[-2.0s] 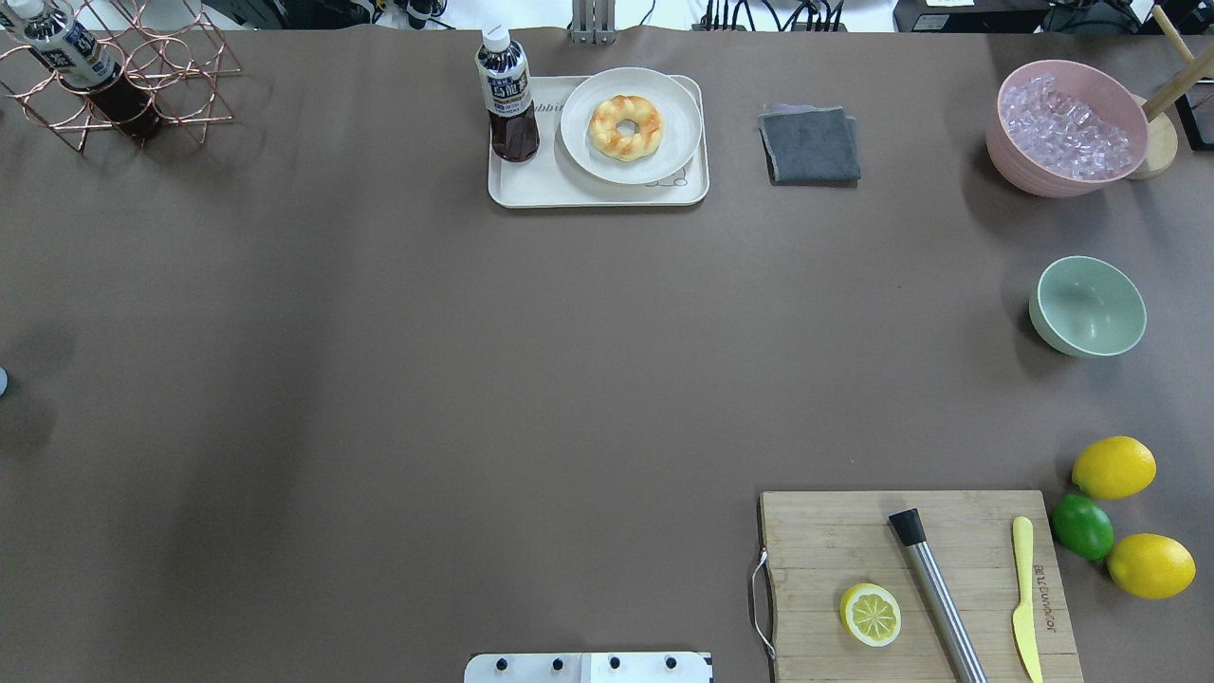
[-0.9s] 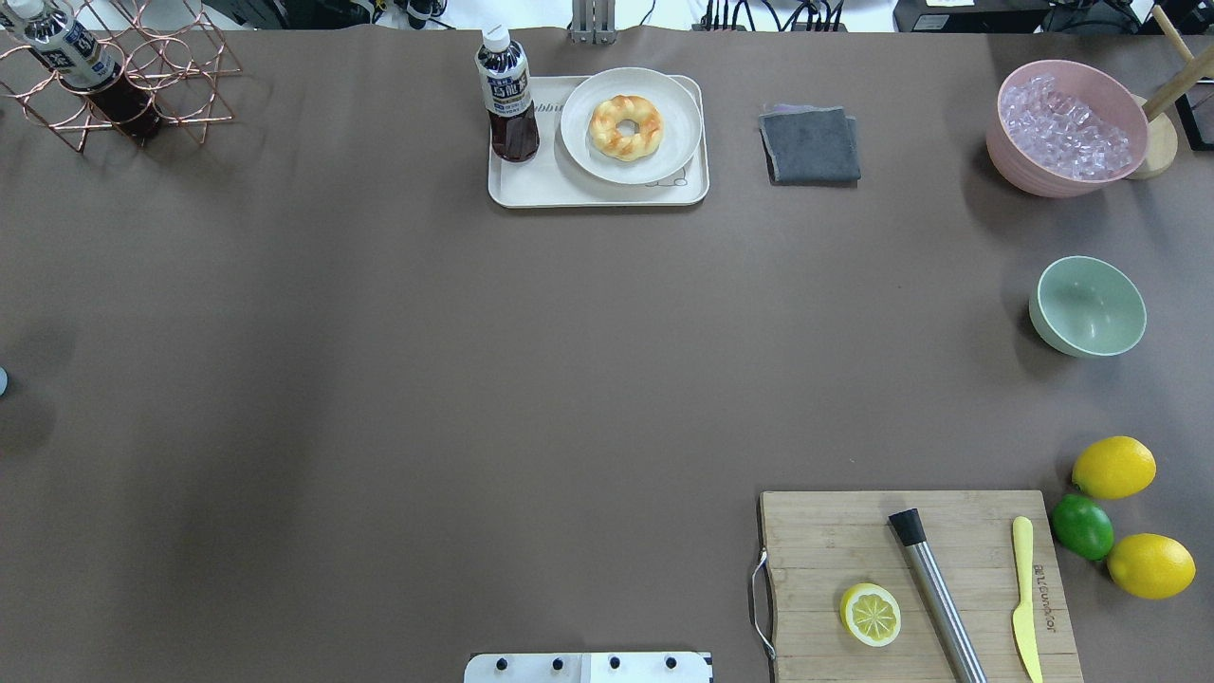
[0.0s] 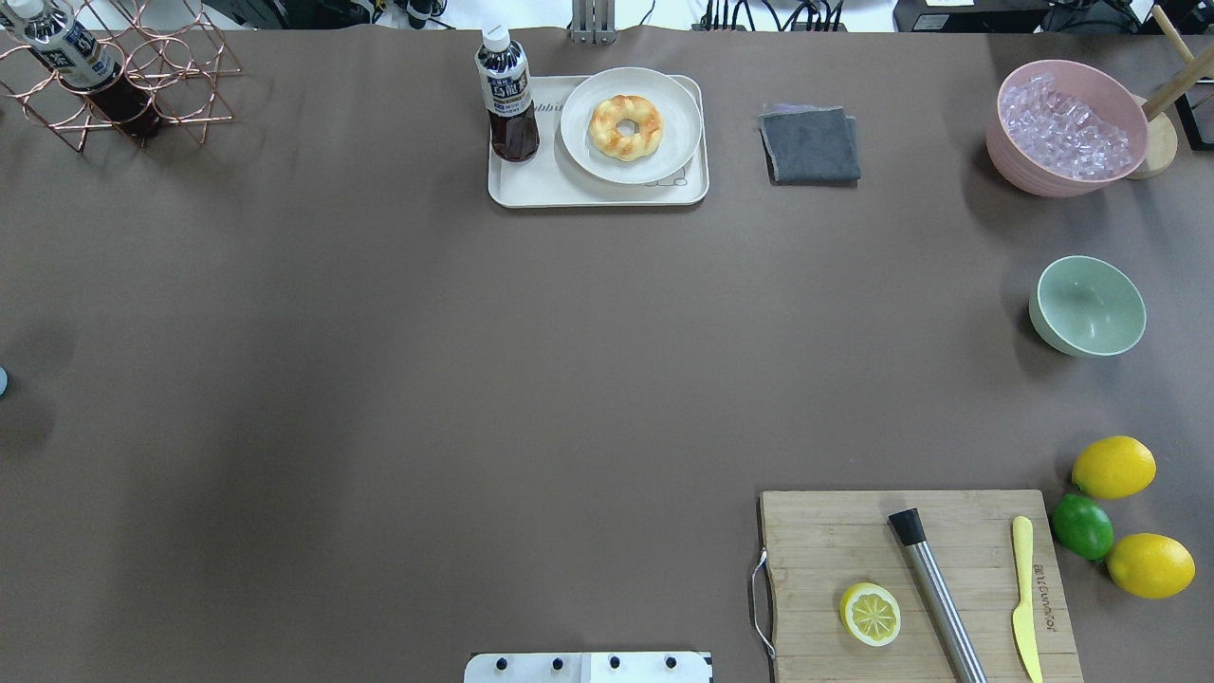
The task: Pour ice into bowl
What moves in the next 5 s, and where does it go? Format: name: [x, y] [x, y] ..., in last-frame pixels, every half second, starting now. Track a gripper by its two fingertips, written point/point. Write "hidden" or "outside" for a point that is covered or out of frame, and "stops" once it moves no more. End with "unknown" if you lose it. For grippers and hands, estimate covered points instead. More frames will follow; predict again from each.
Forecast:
green bowl: [1087, 307] [1087, 307] [1087, 307] [1087, 307] [1087, 307] [1078, 302] [1055, 290] [1012, 259] [918, 231] [792, 221] [682, 249]
robot's left gripper: outside outside outside outside outside outside outside/[4, 325] outside outside outside outside
robot's right gripper: outside [1138, 249]/[1205, 238] [1107, 261]/[1173, 248] [1101, 285]/[1162, 271] [1096, 300]/[1141, 292] [1110, 299]/[1114, 298] [1093, 286]/[1097, 285] [1041, 249]/[1045, 248] [938, 221]/[942, 220] [800, 226]/[805, 226] [677, 278]/[681, 278]

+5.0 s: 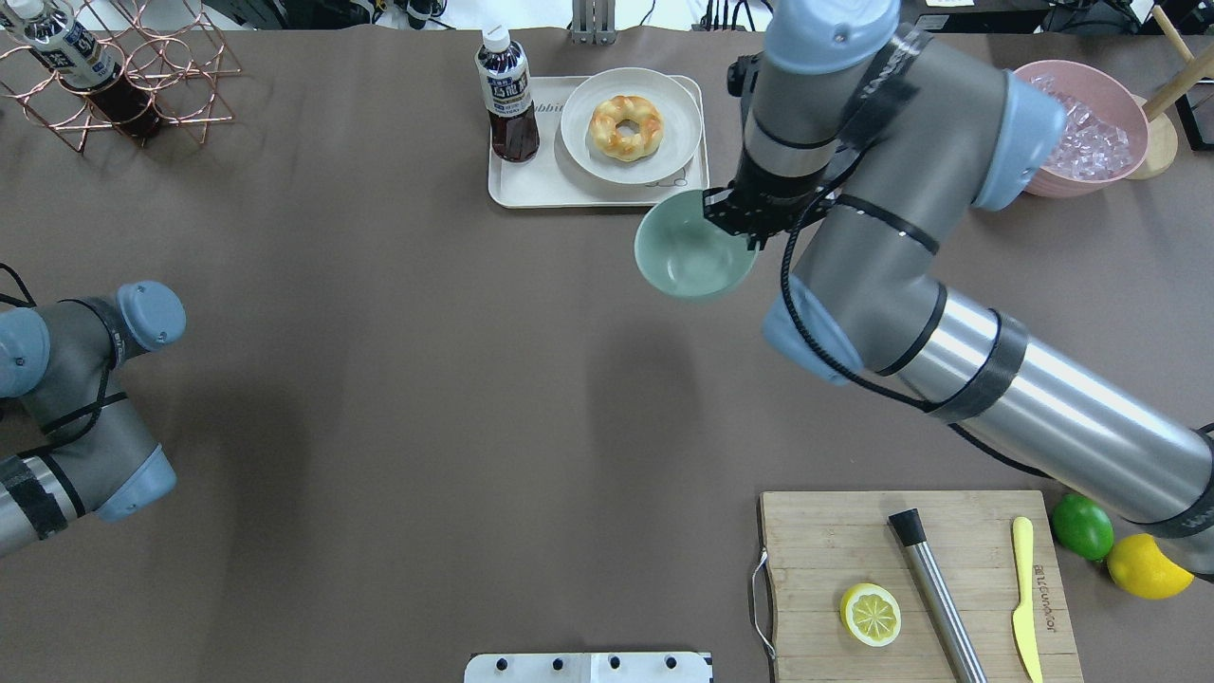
green bowl: [696, 245] [530, 293] [496, 309] [494, 337] stops
light blue cup: hidden hidden hidden hidden hidden hidden hidden hidden [484, 302] [514, 294] [551, 301]
robot's left gripper: outside outside outside/[3, 323] [27, 318]/[57, 277] [67, 285]/[98, 244] [96, 257]/[131, 214] [198, 260]/[235, 216] [333, 298]/[368, 250] [431, 322]/[461, 270] [492, 314]/[513, 260] [552, 333]/[565, 276]
robot's right gripper: [687, 274]/[691, 274] [581, 296]/[585, 296] [548, 315]/[552, 315] [546, 340]/[550, 340] [542, 292]/[588, 292] [606, 210]/[669, 207] [784, 158]/[844, 150] [1012, 144]/[1068, 135] [1199, 178]/outside outside outside

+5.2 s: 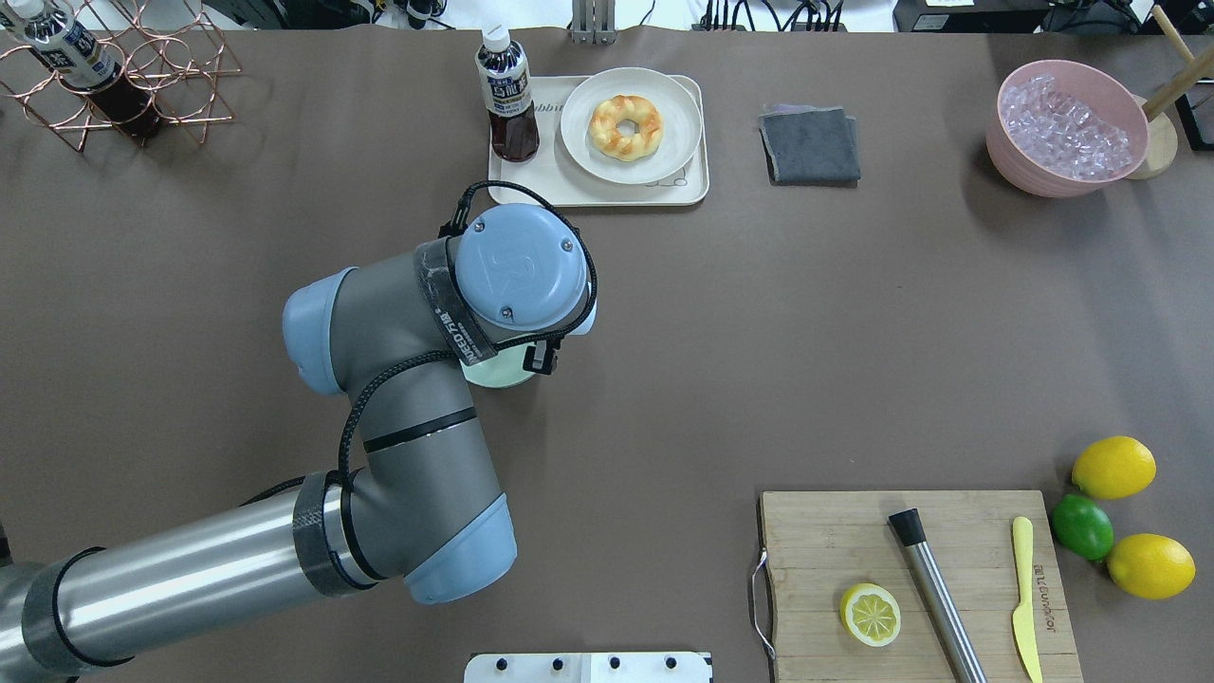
light blue cup: [565, 309] [556, 306] [546, 303] [544, 302] [561, 278] [567, 269] [563, 275] [533, 290] [379, 281] [289, 282] hidden
robot's left gripper: [571, 349]/[581, 292] [574, 358]/[580, 301] [549, 334]/[549, 278] [562, 323]/[553, 268] [582, 295]/[564, 241] [580, 296]/[557, 242] [572, 307]/[551, 254] [492, 306]/[483, 248] [350, 295]/[350, 238] [199, 337]/[214, 283] [48, 373]/[80, 324]
robot's right gripper: outside outside outside outside outside outside outside outside outside [1212, 149]/outside [1056, 151]/[1138, 156]

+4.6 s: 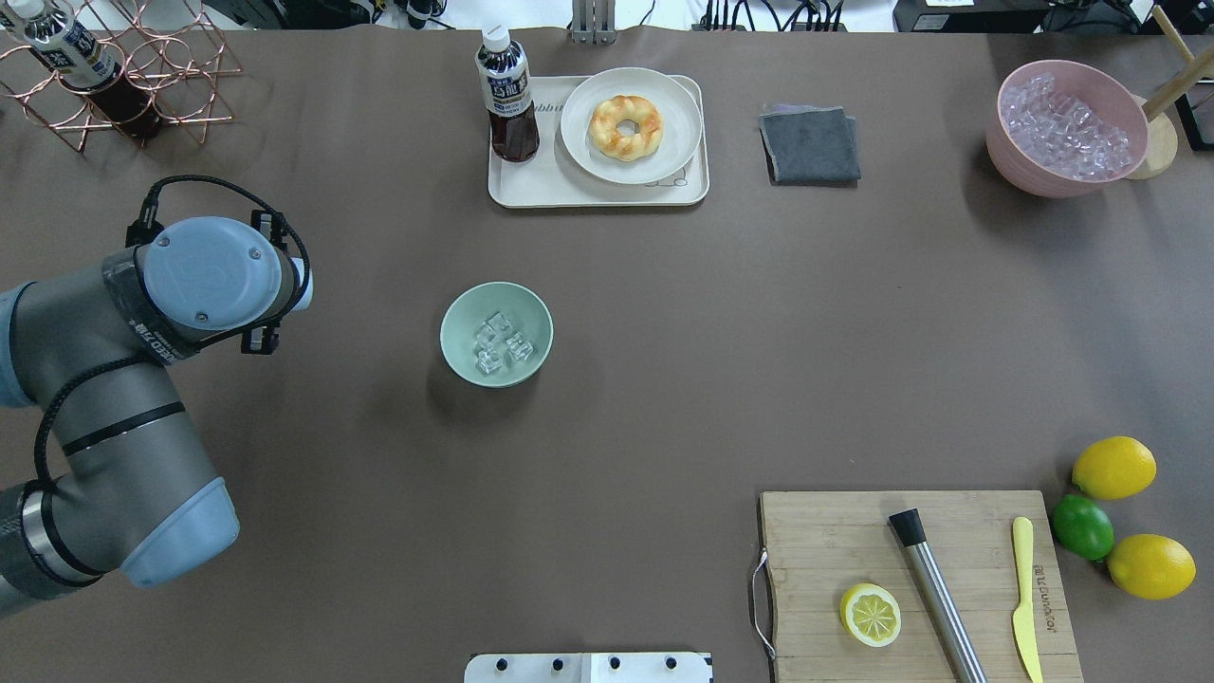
light blue cup: [285, 283] hidden hidden hidden hidden hidden hidden hidden hidden hidden [0, 398]
robot's left gripper: [183, 343]/[200, 289] [35, 373]/[67, 324] outside outside outside outside outside outside outside outside outside
robot's right gripper: [1199, 148]/outside [1035, 152]/[1117, 158] [853, 181]/[931, 189] [680, 242]/[755, 253] [554, 308]/[629, 314] [484, 317]/[557, 320] [503, 297]/[574, 300] [528, 295]/[595, 298] [535, 312]/[573, 314] [518, 333]/[564, 335] [525, 347]/[531, 347]

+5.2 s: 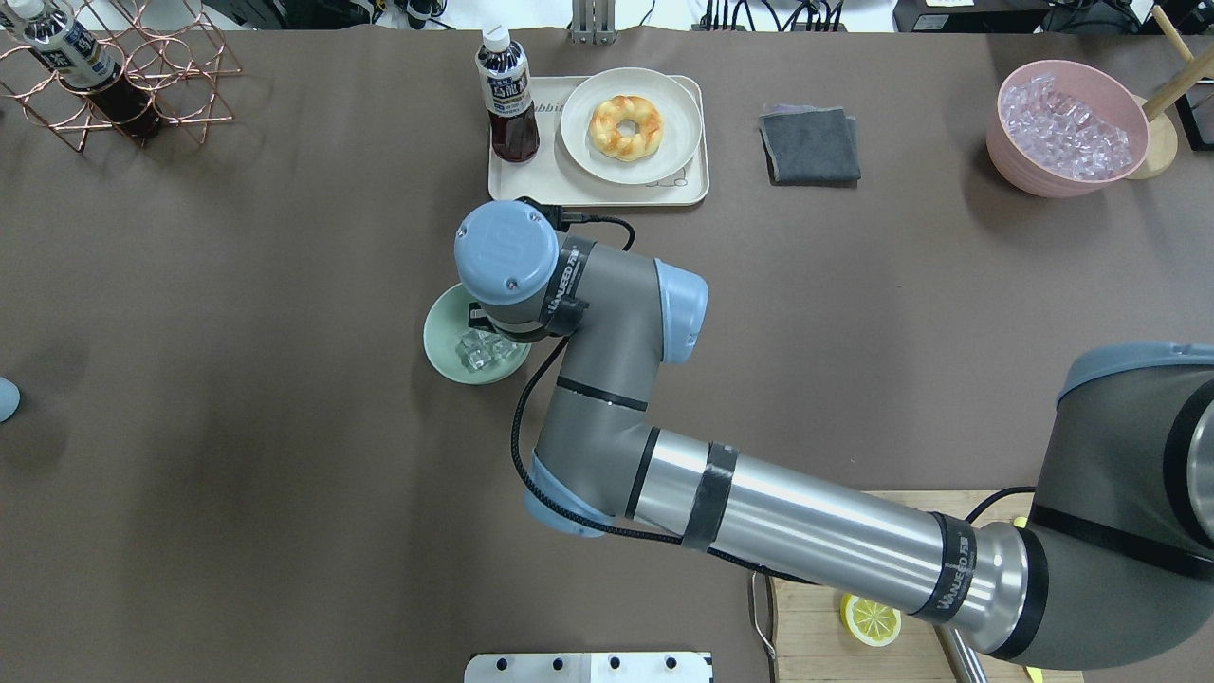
green bowl: [478, 332] [556, 244] [720, 197] [905, 191] [1102, 197] [1165, 206] [1186, 231] [1195, 252] [1184, 258] [1152, 277] [1136, 290]
small portion of clear ice cubes: [484, 345] [556, 260] [708, 216] [884, 212] [1079, 216] [1139, 221] [1161, 244] [1170, 264] [1158, 271] [1128, 292] [1112, 300]
robot's right gripper: [529, 333]/[533, 333] [588, 246]/[592, 246] [762, 190]/[766, 190] [987, 189]/[991, 188] [1142, 186]/[1146, 185] [1212, 202]/outside outside outside [1200, 252]/[1203, 251] [1163, 276]/[1165, 275] [1149, 266]/[1176, 255]

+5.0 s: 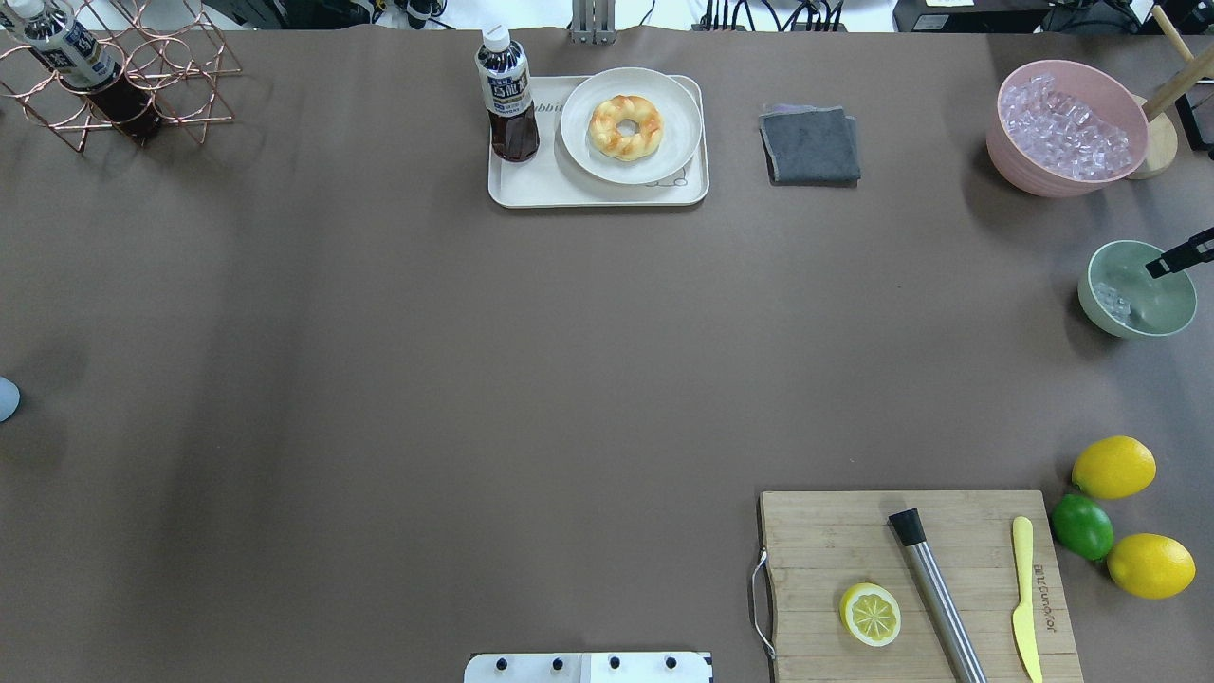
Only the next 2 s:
robot's right gripper: [1149, 270]/[1173, 259] [1179, 211]/outside outside outside outside

